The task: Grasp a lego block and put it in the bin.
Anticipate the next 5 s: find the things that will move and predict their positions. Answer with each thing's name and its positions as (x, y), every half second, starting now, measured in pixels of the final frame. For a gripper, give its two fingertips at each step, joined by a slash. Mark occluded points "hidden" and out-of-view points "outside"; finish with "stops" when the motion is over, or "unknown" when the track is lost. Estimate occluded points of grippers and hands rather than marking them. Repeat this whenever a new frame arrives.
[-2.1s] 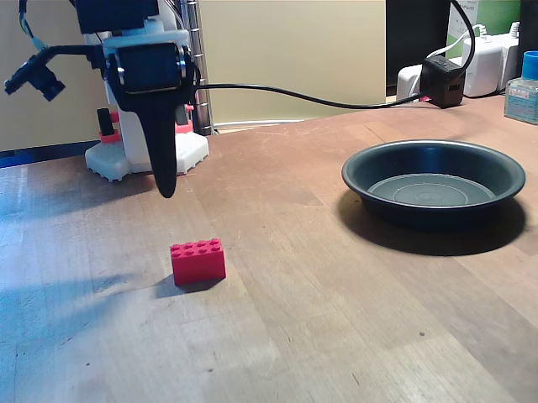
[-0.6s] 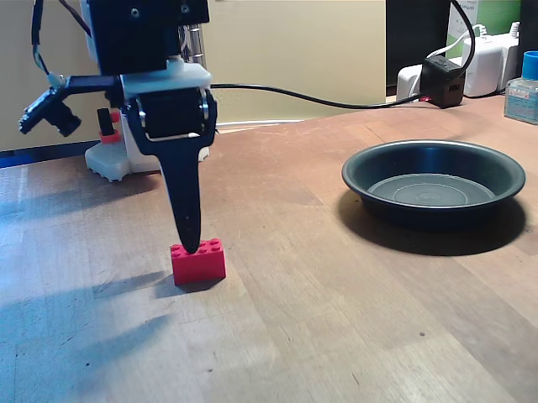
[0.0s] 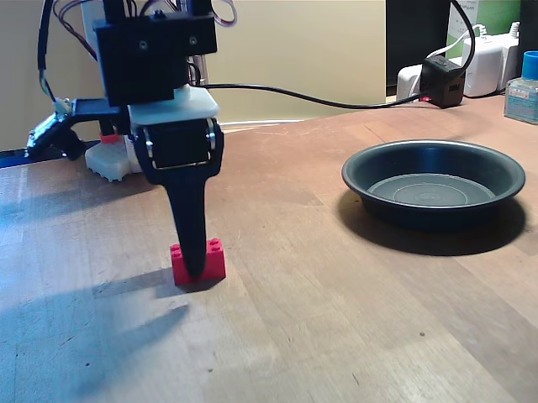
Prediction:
red lego block: (198, 262) (196, 253) (210, 228) (251, 180) (317, 145) (386, 136) (421, 165) (417, 149) (413, 133) (407, 145) (388, 181)
black and white robot gripper: (196, 276)/(189, 248) (192, 271)/(188, 251) (204, 248)/(202, 235) (243, 197)/(240, 188) (310, 160)/(304, 154) (382, 150)/(370, 144) (417, 179)/(405, 169) (414, 156)/(401, 147) (411, 134)/(397, 125) (411, 126)/(395, 116) (400, 136)/(384, 125)

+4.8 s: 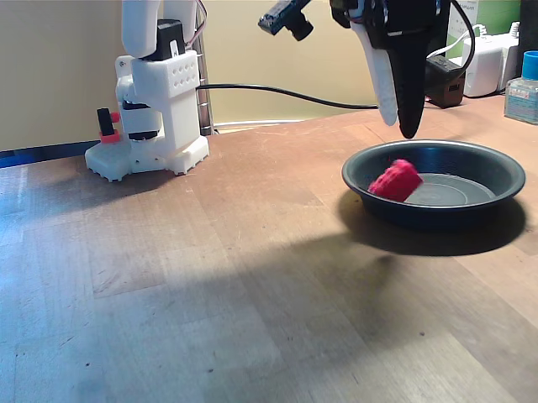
red lego block: (395, 182) (378, 180) stops
black and white robot gripper: (409, 137)/(390, 123) (387, 134)/(375, 127) (275, 119)/(266, 116) (177, 142)/(172, 143) (133, 201)/(129, 201) (132, 219)/(129, 216) (123, 224)/(124, 225) (126, 225)/(128, 227) (131, 225)/(133, 227) stops

